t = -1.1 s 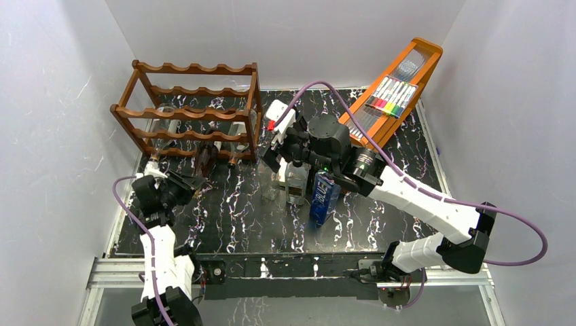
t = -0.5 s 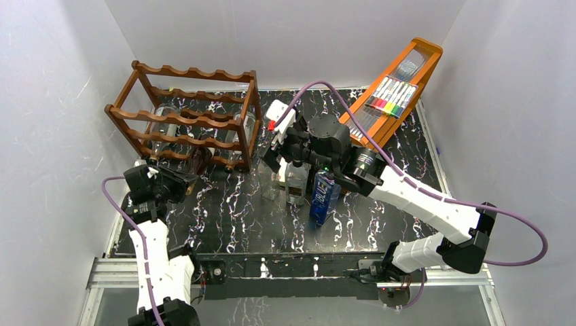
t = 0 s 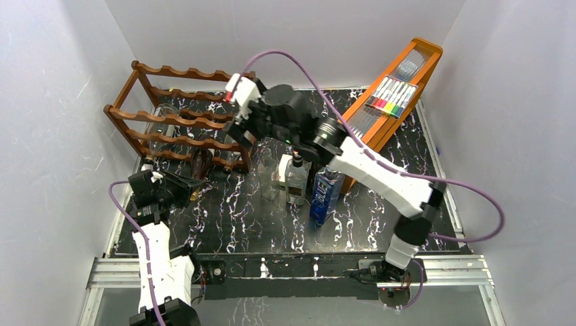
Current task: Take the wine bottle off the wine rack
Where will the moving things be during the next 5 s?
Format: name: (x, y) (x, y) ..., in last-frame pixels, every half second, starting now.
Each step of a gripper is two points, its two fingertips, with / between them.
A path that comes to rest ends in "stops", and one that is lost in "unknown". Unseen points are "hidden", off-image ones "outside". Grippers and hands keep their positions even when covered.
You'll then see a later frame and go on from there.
dark red wine bottle: (200, 166) (200, 166) (196, 163) (202, 163) (205, 169) (192, 171) (205, 166) (216, 165) (225, 174) (240, 170) (241, 169)
wooden wine rack: (186, 116) (186, 116) (181, 115) (183, 112) (187, 109) (193, 105) stops
clear bottle with white label: (233, 137) (233, 137) (227, 138) (231, 133) (235, 129) (239, 123) stops
left gripper: (200, 185)/(192, 195) (200, 184)/(192, 195) (196, 180)/(188, 192) (204, 185)/(195, 196) (210, 197)/(198, 207) (196, 191)/(184, 201) (201, 174)/(190, 185) (206, 161)/(194, 172) (208, 152)/(198, 161) (231, 148)/(220, 156) (232, 147)/(221, 154)
right gripper: (227, 131)/(247, 149) (214, 138)/(233, 151) (212, 125)/(231, 141) (222, 112)/(239, 129) (233, 102)/(249, 121) (239, 97)/(254, 117) (233, 107)/(250, 126) (230, 119)/(249, 138) (245, 130)/(259, 146) (253, 135)/(265, 151) (258, 132)/(269, 149)

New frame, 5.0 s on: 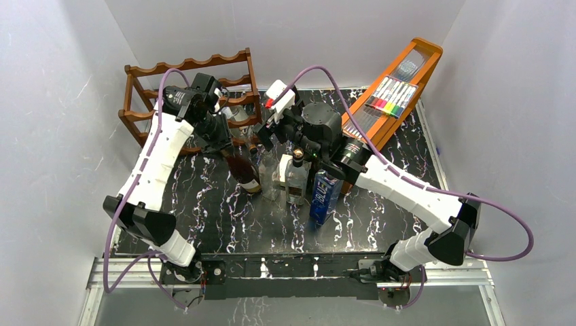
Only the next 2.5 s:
left gripper: (231, 147)/(220, 154) (241, 143)/(228, 152) (241, 105)/(247, 141) (209, 86)/(227, 129) (191, 57)/(214, 97) (168, 56)/(197, 93)
right gripper: (257, 131)/(269, 149) (259, 135)/(270, 151) (261, 133)/(273, 151) (295, 110)/(301, 133) (364, 88)/(359, 122) (383, 85)/(377, 120)

